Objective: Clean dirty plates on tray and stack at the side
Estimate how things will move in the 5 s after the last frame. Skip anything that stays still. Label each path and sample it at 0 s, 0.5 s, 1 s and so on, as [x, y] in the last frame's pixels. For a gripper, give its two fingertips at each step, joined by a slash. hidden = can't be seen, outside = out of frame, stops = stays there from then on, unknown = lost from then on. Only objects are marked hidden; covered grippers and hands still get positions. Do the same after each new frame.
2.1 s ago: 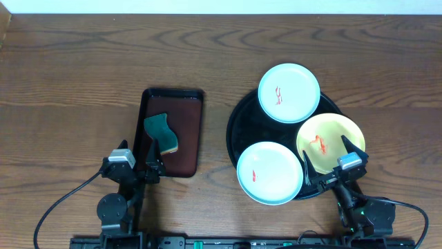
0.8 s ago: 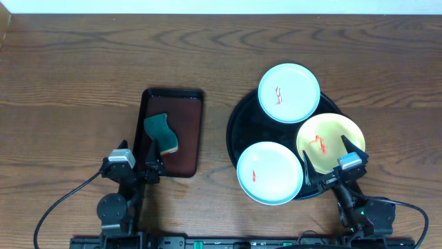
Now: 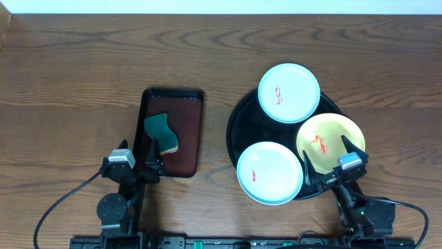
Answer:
robot's left gripper: [126, 141]/[154, 140] [129, 141]/[157, 140] [131, 134]/[159, 137] [115, 113]/[147, 112] [122, 122]/[152, 113] [149, 143]/[169, 137] [163, 146]/[171, 143] [158, 146]/[173, 142] [147, 127]/[166, 121] [157, 133]/[159, 133] [151, 128]/[169, 123]
robot's right gripper: [305, 151]/[341, 138] [304, 152]/[340, 138] [297, 157]/[331, 139] [309, 140]/[348, 118] [311, 107]/[348, 98] [306, 109]/[336, 103] [306, 112]/[334, 106] stops

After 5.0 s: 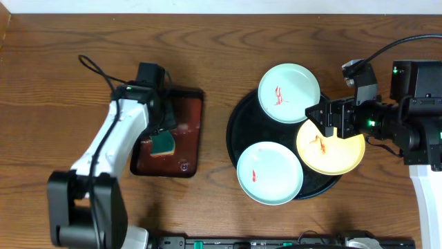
green and yellow sponge: [162, 136] [162, 136] [162, 137] [165, 131] [171, 118] [173, 121] [175, 124] [175, 124] [175, 124] [176, 124] [192, 124]
light mint plate: [269, 173] [269, 173] [269, 173] [269, 173] [269, 173] [270, 172] [271, 171] [271, 170] [271, 164] [269, 150] [269, 151]
robot's left gripper: [151, 127]/[169, 122] [156, 140]/[169, 136] [162, 139]/[163, 139] [157, 124]/[159, 124] [171, 119]/[173, 119] [173, 124]/[175, 124] [173, 124]/[175, 124] [173, 125]/[175, 125] [173, 125]/[175, 125] [173, 125]/[175, 125] [187, 123]/[189, 123]
robot's right gripper: [307, 112]/[333, 106] [307, 114]/[333, 109] [310, 114]/[334, 110] [325, 123]/[340, 125] [330, 124]/[343, 128] [295, 172]/[307, 173] [295, 161]/[296, 161] [297, 174]/[309, 175] [296, 171]/[296, 171] [302, 149]/[302, 149] [299, 153]/[299, 153]

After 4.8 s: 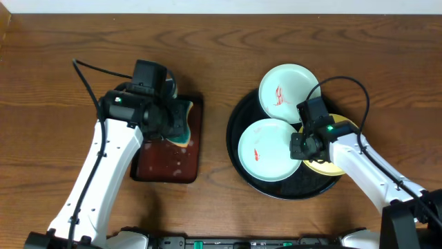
green and yellow sponge: [180, 124] [211, 124] [246, 136] [269, 149] [246, 151] [260, 149] [274, 146] [271, 148] [251, 146] [226, 136] [201, 133]
light mint plate: [270, 150] [267, 152] [265, 152] [265, 152] [261, 152] [265, 150] [268, 149] [267, 148] [263, 148] [263, 152] [270, 147]
light mint plate: [289, 93] [289, 93] [289, 93] [289, 93] [288, 95] [294, 94] [299, 93] [301, 94] [299, 95] [291, 95] [287, 95]
robot's left gripper: [178, 125]/[180, 125] [208, 124]/[210, 124] [245, 137]/[247, 137] [270, 151]/[272, 151] [239, 152]/[241, 152] [243, 140]/[245, 140] [274, 146]/[276, 146] [275, 151]/[276, 151] [239, 147]/[240, 147] [219, 134]/[221, 134] [170, 109]/[171, 108]
robot's right gripper: [301, 150]/[301, 150] [297, 152]/[297, 152] [296, 155]/[296, 155] [296, 155]/[296, 155] [292, 156]/[292, 156] [292, 156]/[292, 156] [299, 154]/[299, 154] [298, 154]/[298, 154] [293, 156]/[293, 156] [294, 156]/[294, 156] [298, 146]/[298, 146]

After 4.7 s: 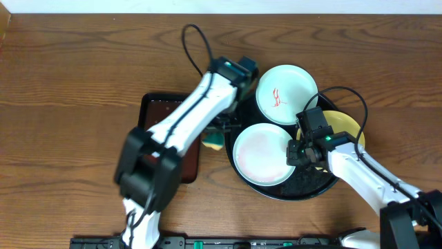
green and yellow sponge: [216, 131] [190, 134] [164, 137] stops
light mint plate: [264, 154] [274, 143] [284, 131] [275, 130] [277, 129] [279, 129] [280, 129] [280, 129] [280, 129] [277, 127] [289, 126]
robot's left gripper: [211, 127]/[213, 127] [156, 118]/[158, 117] [161, 136]/[162, 135] stops
robot's right gripper: [296, 156]/[296, 156] [303, 135]/[303, 135] [315, 122]/[315, 122] [300, 124]/[300, 124] [298, 122]/[298, 122] [298, 122]/[298, 122] [298, 122]/[298, 122] [298, 122]/[298, 122] [298, 122]/[298, 122] [296, 119]/[296, 119] [308, 120]/[308, 120]

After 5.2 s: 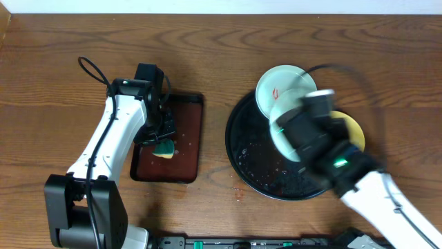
light mint plate: [299, 125] [393, 112] [402, 129] [393, 134] stops
yellow plate: [331, 141] [331, 141] [331, 141] [331, 141] [331, 141] [315, 145] [299, 149] [286, 153] [281, 154] stops
robot's right gripper: [334, 120]/[334, 120] [429, 137]/[429, 137] [428, 155]/[428, 155] [405, 129]/[413, 140] [360, 142]/[374, 151] [361, 155]/[361, 155] [348, 155]/[348, 155] [307, 157]/[313, 158] [307, 148]/[316, 149] [307, 153]/[307, 153] [307, 153]/[307, 153]

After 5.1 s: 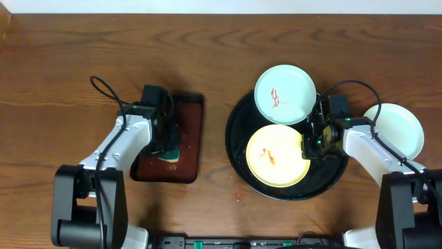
green and yellow sponge: [169, 144] [170, 146] [167, 144] [191, 135] [245, 130] [275, 146] [266, 151] [253, 146] [253, 145] [259, 150] [263, 152]
light mint plate: [285, 94] [285, 94] [285, 94] [285, 94] [286, 94] [286, 94] [290, 94] [296, 95] stops
yellow plate: [278, 156] [278, 156] [278, 156] [278, 155] [277, 154] [276, 154] [274, 153] [271, 150] stops
robot's left gripper: [167, 145]/[169, 145] [168, 148]/[169, 148] [166, 136]/[167, 135] [179, 128]/[181, 128] [250, 132]/[252, 131] [277, 152]/[279, 152] [270, 156]/[272, 156] [241, 145]/[242, 145] [266, 145]/[267, 145] [280, 154]/[281, 154] [243, 147]/[245, 147]

